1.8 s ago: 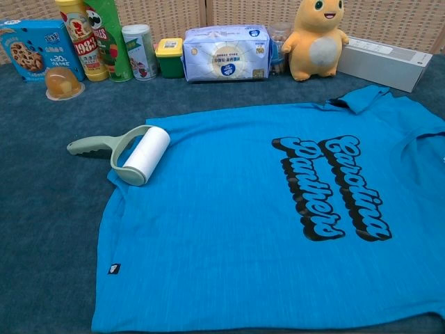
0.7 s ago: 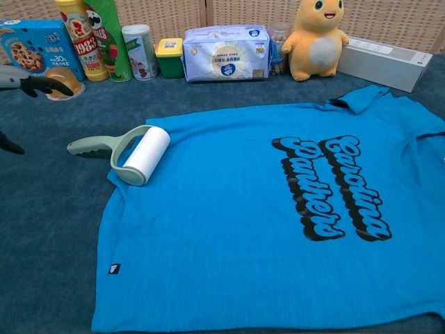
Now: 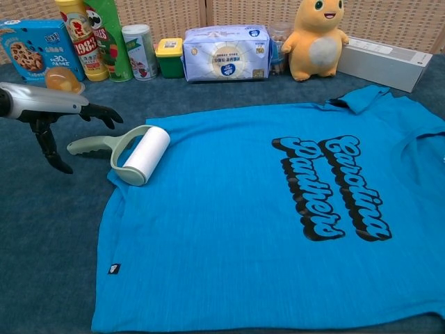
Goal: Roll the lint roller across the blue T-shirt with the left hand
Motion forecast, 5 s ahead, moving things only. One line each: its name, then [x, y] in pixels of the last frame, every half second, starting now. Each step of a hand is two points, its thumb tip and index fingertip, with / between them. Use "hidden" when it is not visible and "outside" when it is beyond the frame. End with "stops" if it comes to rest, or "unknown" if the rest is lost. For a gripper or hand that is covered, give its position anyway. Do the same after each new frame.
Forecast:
green-handled lint roller: [128, 152] [126, 154] [119, 159] [122, 149] [125, 141] [123, 136] [124, 120] [143, 118] [157, 130] [176, 134] [197, 135]
left robot hand: [72, 173]/[123, 122] [79, 184]/[117, 139] [97, 184]/[122, 142] [109, 169]/[125, 133] [117, 153]/[127, 125] [109, 141]/[126, 121] [109, 125]/[127, 104] [129, 123]/[144, 102] [144, 134]/[158, 114] [163, 140]/[175, 119] [183, 143]/[195, 120]

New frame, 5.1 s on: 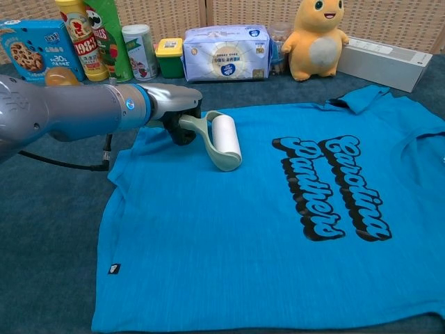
green-handled lint roller: [202, 134] [224, 132] [244, 131] [254, 131] [268, 130] [280, 131] [259, 134] [226, 130] [195, 130] [158, 129] [143, 128]
left robot hand: [188, 143]/[200, 120] [209, 139]/[221, 118] [230, 137]/[243, 116] [240, 136]/[252, 115] [253, 136]/[266, 115] [264, 138]/[276, 116] [240, 144]/[253, 120] [208, 141]/[221, 117] [178, 140]/[193, 117] [143, 137]/[159, 114] [130, 135]/[144, 112]

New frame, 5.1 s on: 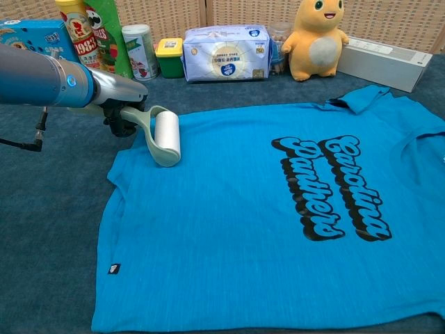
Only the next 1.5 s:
green-handled lint roller: [140, 128] [128, 136] [121, 147] [121, 147]
left robot hand: [128, 135]/[143, 112] [115, 133]/[138, 95] [93, 129]/[129, 86] [31, 124]/[73, 57]

